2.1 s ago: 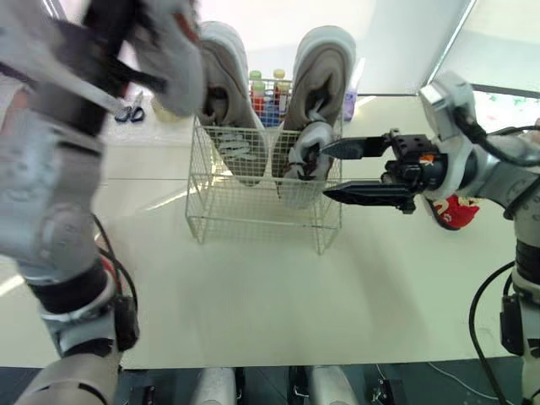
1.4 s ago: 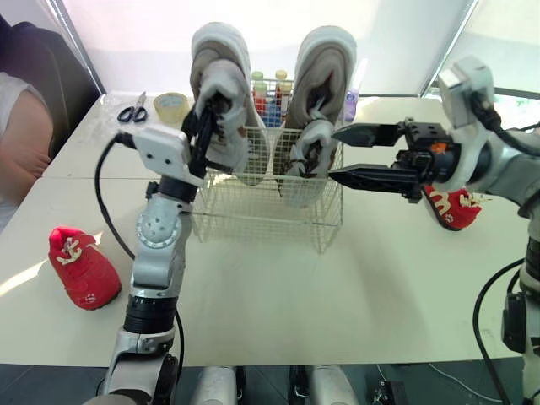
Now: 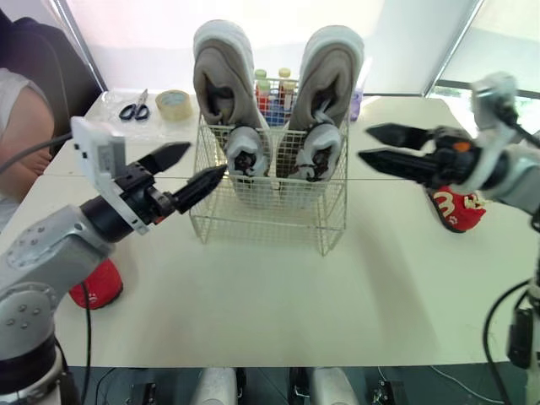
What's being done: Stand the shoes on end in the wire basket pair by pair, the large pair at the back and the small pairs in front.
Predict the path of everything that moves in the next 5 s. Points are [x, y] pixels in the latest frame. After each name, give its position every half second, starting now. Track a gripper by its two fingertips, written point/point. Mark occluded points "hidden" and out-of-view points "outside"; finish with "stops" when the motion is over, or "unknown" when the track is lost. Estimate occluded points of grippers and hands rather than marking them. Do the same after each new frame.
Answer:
small grey shoe: [250, 166] [246, 167] [245, 168] [244, 168] [234, 169] [232, 168] [240, 167] [239, 167] [239, 167] [236, 167] [234, 168]
small red shoe with cream laces: [456, 202] [451, 199] [451, 198] [451, 196] [448, 193] hidden [287, 18] [237, 25] [221, 19] [231, 19] [240, 19]
small red shoe with cream laces: [84, 269] [82, 272] [83, 273] [81, 274] [72, 280] [68, 282] [75, 277] [75, 277] [75, 277] [72, 279] [69, 280]
left gripper: [192, 143]/[228, 165] [284, 224]/[306, 268] [280, 234]/[302, 281] [266, 230]/[288, 274] [217, 148]/[243, 174] [166, 19]/[195, 22] [202, 0]/[230, 0] [193, 0]/[219, 0] [178, 0]/[202, 0] [186, 0]/[209, 0] [194, 0]/[215, 0]
right gripper: [364, 130]/[357, 154] [527, 192]/[479, 193] [498, 232]/[454, 230] [464, 193]/[428, 193] [456, 185]/[426, 188] outside [310, 21]/[292, 57] [317, 25]/[294, 83] [333, 10]/[307, 66] [335, 5]/[315, 33] [337, 0]/[322, 0]

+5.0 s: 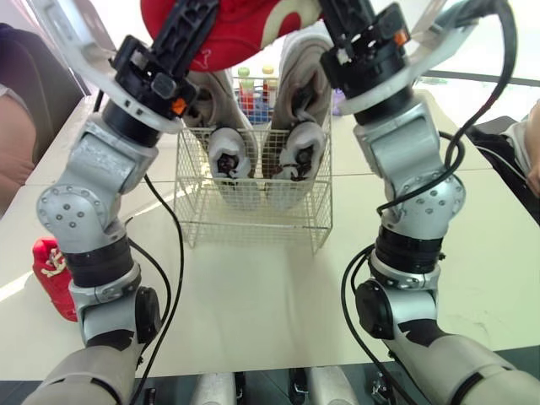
small red shoe with cream laces: [240, 19] [348, 83] [327, 181] [332, 159] [323, 179] [313, 198] [309, 202] [307, 202] stops
small red shoe with cream laces: [69, 280] [76, 276] [75, 275] [78, 273] [77, 273] [77, 273] [74, 276] [71, 278] [68, 281] [106, 203] [144, 125]
left gripper: [194, 0]/[215, 0] [241, 135]/[267, 157] [236, 206]/[260, 221] [229, 222]/[250, 237] [224, 221]/[244, 234] [219, 220]/[238, 231] [167, 234]/[179, 243] [103, 253]/[106, 259] [40, 272]/[34, 275] [77, 181]/[78, 183] [114, 91]/[123, 92]
right gripper: [337, 0]/[322, 0] [380, 44]/[371, 56] [339, 143]/[337, 164] [350, 121]/[346, 143] [350, 136]/[345, 165] [349, 152]/[344, 187] [327, 189]/[336, 235] [299, 232]/[325, 289] [271, 275]/[315, 343] [282, 232]/[318, 292] [292, 190]/[321, 242]

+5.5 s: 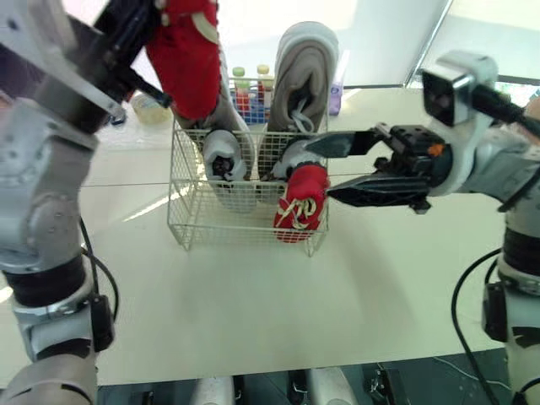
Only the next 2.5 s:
small grey shoe: [228, 170] [234, 169] [241, 168] stops
small red shoe with cream laces: [182, 46] [190, 100] [198, 154] [210, 185] [214, 196] [214, 200]
left gripper: [152, 0]/[167, 0] [164, 70]/[177, 72] [176, 140]/[188, 144] [185, 178]/[200, 185] [173, 194]/[200, 205] [138, 217]/[161, 220]
right gripper: [303, 147]/[325, 192] [313, 156]/[332, 193] [324, 164]/[339, 194] [324, 170]/[340, 198] [328, 176]/[341, 202] [343, 182]/[351, 206]

